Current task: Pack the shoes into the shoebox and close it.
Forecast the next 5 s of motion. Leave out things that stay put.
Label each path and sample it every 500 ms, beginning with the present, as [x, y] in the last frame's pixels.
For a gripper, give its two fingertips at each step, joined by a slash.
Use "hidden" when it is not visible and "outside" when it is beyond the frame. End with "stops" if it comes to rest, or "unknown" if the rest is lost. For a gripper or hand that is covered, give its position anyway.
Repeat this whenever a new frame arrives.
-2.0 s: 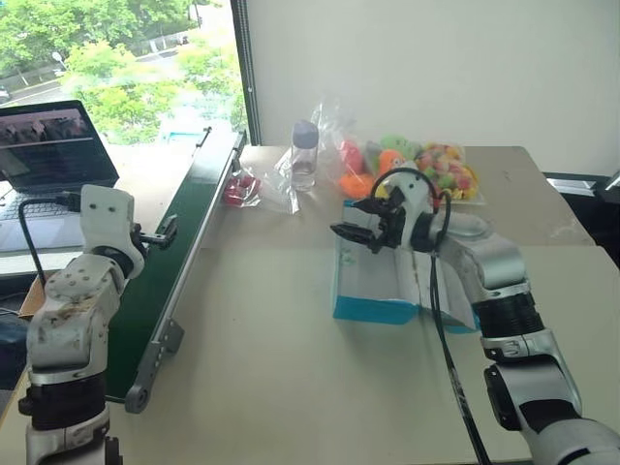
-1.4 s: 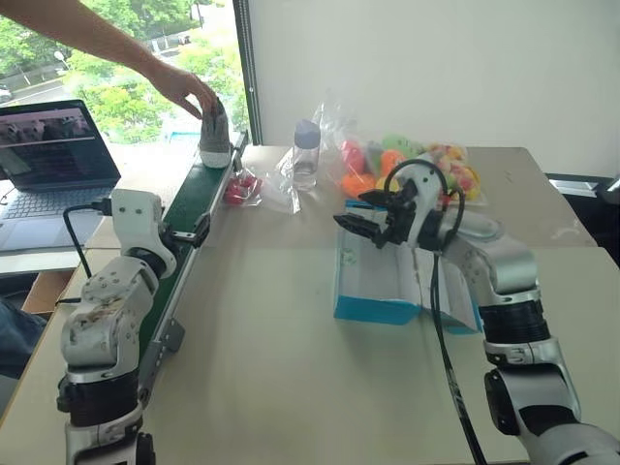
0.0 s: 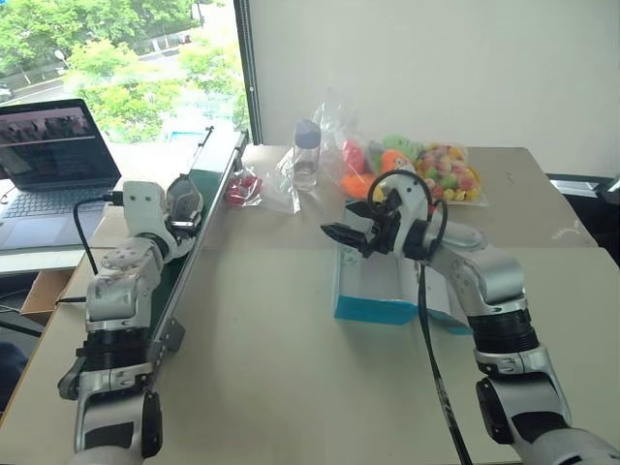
grey shoe with white sole: [184, 204] [214, 194] [255, 172] [311, 169] [344, 173] [355, 176] [384, 199] [398, 224] [387, 242] [375, 260] [376, 264]
grey shoe with white sole: hidden hidden hidden hidden hidden hidden hidden hidden hidden [217, 137] [211, 154]
left gripper: [161, 206]/[201, 212] [201, 198]/[227, 205] [247, 180]/[263, 185] [302, 178]/[313, 182] [337, 181]/[348, 186] [347, 185]/[362, 192] [306, 198]/[325, 213] [276, 202]/[296, 221] [265, 199]/[286, 215] [254, 195]/[277, 210] [167, 206]/[207, 211]
right gripper: [321, 228]/[345, 205] [325, 203]/[346, 188] [331, 171]/[348, 167] [340, 147]/[355, 148] [350, 136]/[363, 139] [356, 151]/[367, 147] [381, 169]/[389, 163] [385, 178]/[397, 171] [368, 176]/[386, 168] [350, 174]/[375, 165] [307, 197]/[335, 184]

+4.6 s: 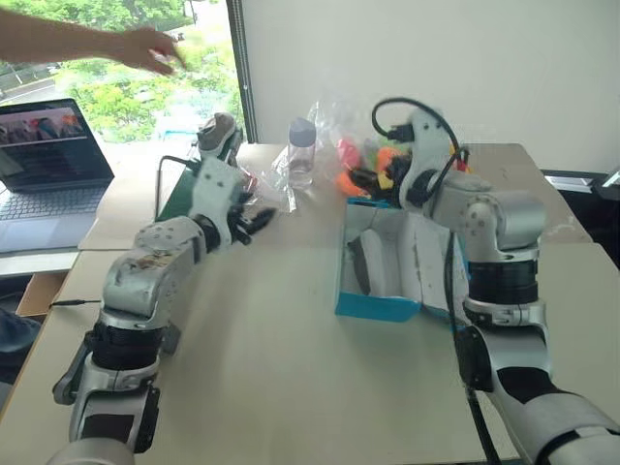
grey shoe with white sole: [373, 264] [376, 264] [376, 264] [376, 264] [376, 264] [376, 264] [375, 264] [375, 264] [376, 265] [375, 266] [378, 278]
grey shoe with white sole: [217, 137] [209, 159] [195, 188] [178, 220] [225, 186] [272, 151] [322, 152] [355, 163] [380, 189] [403, 235] [402, 255]
blue shoebox with hinged lid: [404, 264] [406, 264] [406, 264] [406, 264] [406, 264] [406, 264] [406, 264] [406, 264] [406, 264] [408, 265] [414, 276]
left gripper: [252, 195]/[275, 209] [159, 211]/[202, 215] [132, 234]/[179, 235] [141, 249]/[185, 254] [197, 212]/[231, 218] [252, 174]/[277, 182] [304, 174]/[324, 184] [301, 177]/[329, 192] [282, 176]/[319, 196] [287, 182]/[323, 203] [279, 186]/[315, 205]
right gripper: [347, 173]/[373, 165] [305, 203]/[331, 188] [295, 229]/[317, 206] [295, 233]/[318, 208] [310, 191]/[330, 178] [325, 148]/[342, 148] [344, 126]/[360, 128] [360, 129]/[373, 127] [384, 162]/[392, 155] [406, 213]/[413, 203] [393, 232]/[402, 223]

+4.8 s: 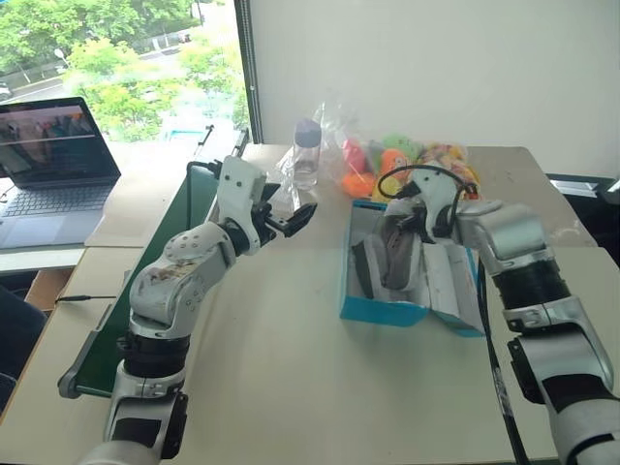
grey shoe with white sole: [377, 269] [381, 291] [389, 305] [398, 314] [412, 317] [413, 320] [413, 320] [407, 317] [406, 317] [410, 315] [415, 315]
grey shoe with white sole: [400, 247] [405, 266] [411, 281] [416, 291] [431, 293] [432, 294] [433, 294] [427, 291] stops
blue shoebox with hinged lid: [411, 268] [420, 287] [427, 297] [432, 302] [447, 306] [449, 307] [449, 307] [444, 304] [444, 304] [460, 293] [462, 288]
left gripper: [281, 184]/[317, 203] [275, 190]/[313, 207] [273, 197]/[311, 213] [270, 198]/[309, 212] [276, 196]/[315, 213] [306, 201]/[336, 228] [359, 223]/[368, 266] [358, 231]/[366, 276] [341, 224]/[350, 268] [340, 209]/[350, 254] [337, 193]/[348, 239]
right gripper: [396, 226]/[405, 217] [388, 241]/[398, 233] [389, 259]/[399, 250] [387, 277]/[397, 264] [403, 258]/[419, 244] [443, 264]/[464, 254] [516, 341]/[533, 340] [498, 387]/[510, 388] [472, 366]/[480, 365] [512, 327]/[521, 325] [526, 281]/[536, 278]

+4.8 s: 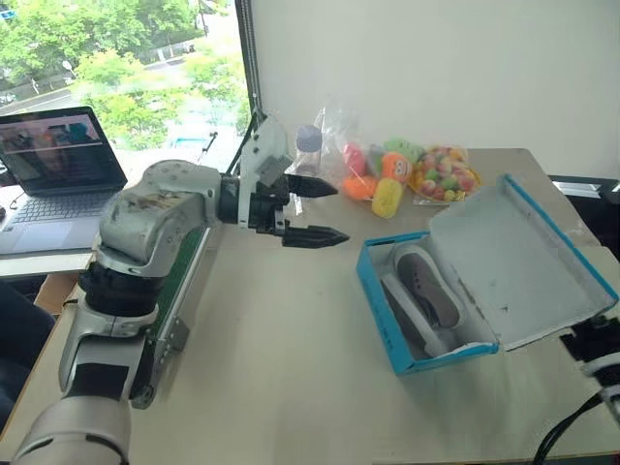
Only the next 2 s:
blue shoebox with hinged lid: [475, 283] [442, 296] [429, 302] stops
left gripper: [339, 192]/[350, 237] [334, 196]/[345, 241] [325, 199]/[338, 245] [315, 199]/[331, 243] [307, 201]/[325, 242]
right gripper: [547, 302]/[556, 298] [494, 250]/[506, 248] [421, 245]/[433, 242] [388, 259]/[398, 254] [391, 246]/[402, 241]

